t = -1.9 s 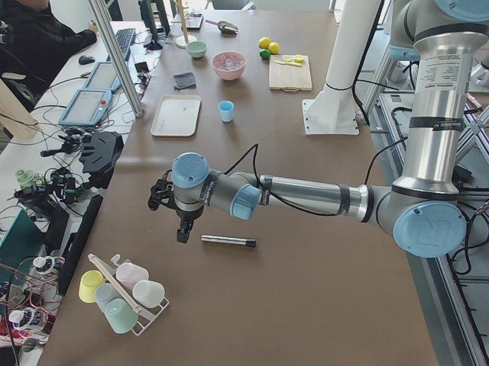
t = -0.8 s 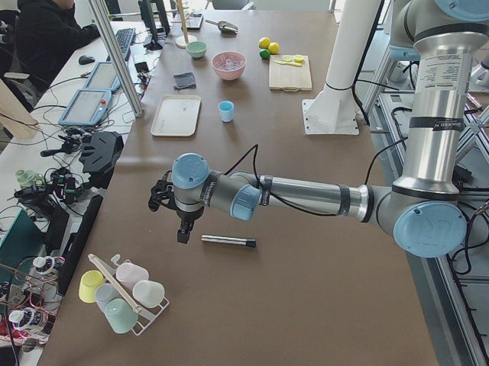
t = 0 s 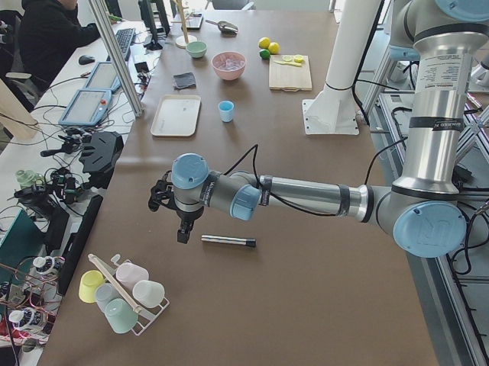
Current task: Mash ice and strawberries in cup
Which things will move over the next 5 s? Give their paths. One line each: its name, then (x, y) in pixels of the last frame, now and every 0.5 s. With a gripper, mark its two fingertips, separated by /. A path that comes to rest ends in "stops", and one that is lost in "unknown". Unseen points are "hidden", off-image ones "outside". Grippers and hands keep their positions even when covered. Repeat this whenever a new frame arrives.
robot's right gripper: (242, 1)/outside (241, 1)/outside (235, 10)/(232, 4) (228, 30)/(224, 23) (227, 48)/(224, 40) (229, 60)/(226, 51) (227, 63)/(224, 55) (228, 65)/(226, 58) (229, 65)/(226, 59) stops

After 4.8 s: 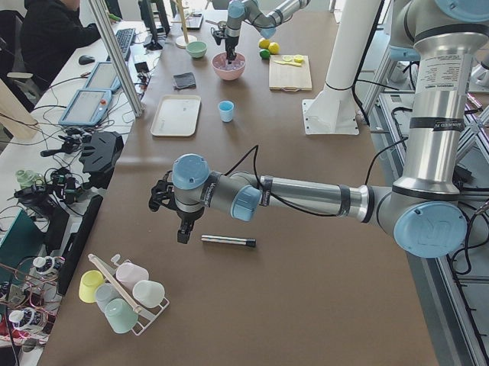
clear ice cube: (230, 64) (229, 63) (228, 62) (222, 59) (219, 75) (217, 89) hidden hidden hidden hidden hidden
robot's right gripper: (230, 65)/(228, 61) (229, 64)/(228, 62) (227, 62)/(225, 59) (221, 61)/(220, 58) (218, 74)/(217, 71) (218, 92)/(218, 89) (222, 100)/(222, 97) (223, 102)/(222, 97) (221, 96)/(220, 86) (220, 77)/(218, 68) (220, 67)/(218, 57)

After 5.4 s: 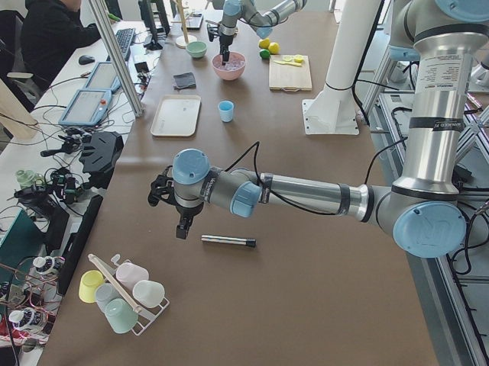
clear ice cube: (227, 69) (227, 69) (227, 69) (227, 69) (227, 69) (225, 68) (222, 66) (219, 64) (217, 77) (215, 92) (214, 99)
robot's right gripper: (223, 66)/(221, 56) (226, 70)/(223, 60) (226, 71)/(224, 61) (226, 72)/(224, 63) (226, 71)/(225, 66) (226, 70)/(225, 67) (225, 69)/(224, 67) (219, 65)/(219, 63) (211, 75)/(212, 72) (210, 94)/(210, 91) (214, 102)/(214, 100)

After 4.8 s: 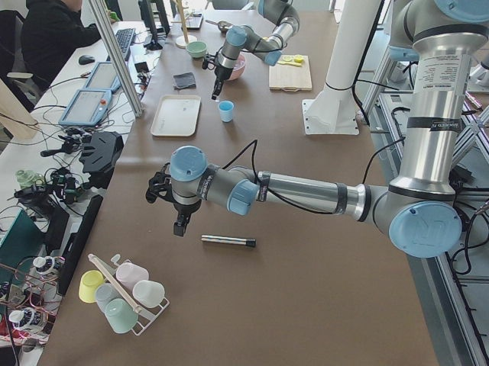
robot's right gripper: (213, 100)/(213, 97) (216, 103)/(216, 101) (218, 104)/(218, 99) (221, 93)/(220, 82) (221, 73)/(219, 62) (226, 61)/(223, 51) (227, 60)/(225, 50) (234, 62)/(233, 52) (237, 65)/(237, 55) (238, 66)/(238, 59) (240, 67)/(240, 61)

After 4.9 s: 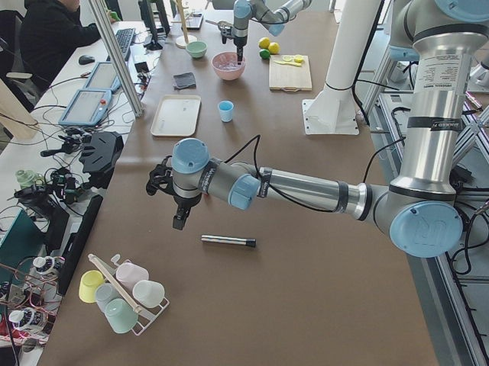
robot's right gripper: (239, 66)/(239, 61) (242, 68)/(241, 62) (243, 68)/(242, 62) (244, 68)/(244, 63) (245, 68)/(245, 63) (245, 69)/(245, 64) (245, 68)/(245, 65) (242, 66)/(242, 62) (235, 61)/(235, 58) (220, 69)/(220, 66) (213, 93)/(214, 90)

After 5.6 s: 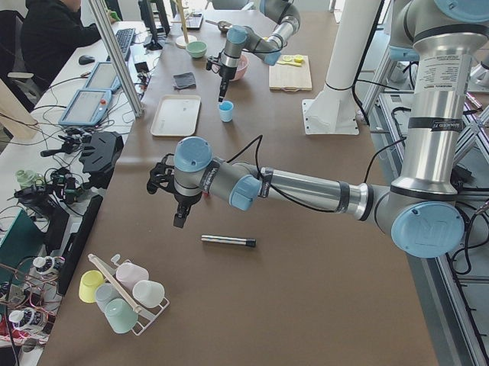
robot's left gripper: (181, 223)/(191, 198) (181, 224)/(190, 199) (180, 213)/(188, 189) (192, 194)/(198, 175) (200, 188)/(206, 171) (199, 190)/(205, 173) (199, 190)/(205, 173) (200, 191)/(205, 174) (199, 194)/(204, 177) (199, 196)/(205, 180) (202, 198)/(207, 184)
robot's right gripper: (219, 102)/(220, 100) (223, 103)/(224, 99) (223, 85)/(225, 77) (224, 49)/(224, 41) (228, 23)/(225, 14) (239, 3)/outside (248, 4)/outside (250, 5)/outside (249, 3)/outside stops

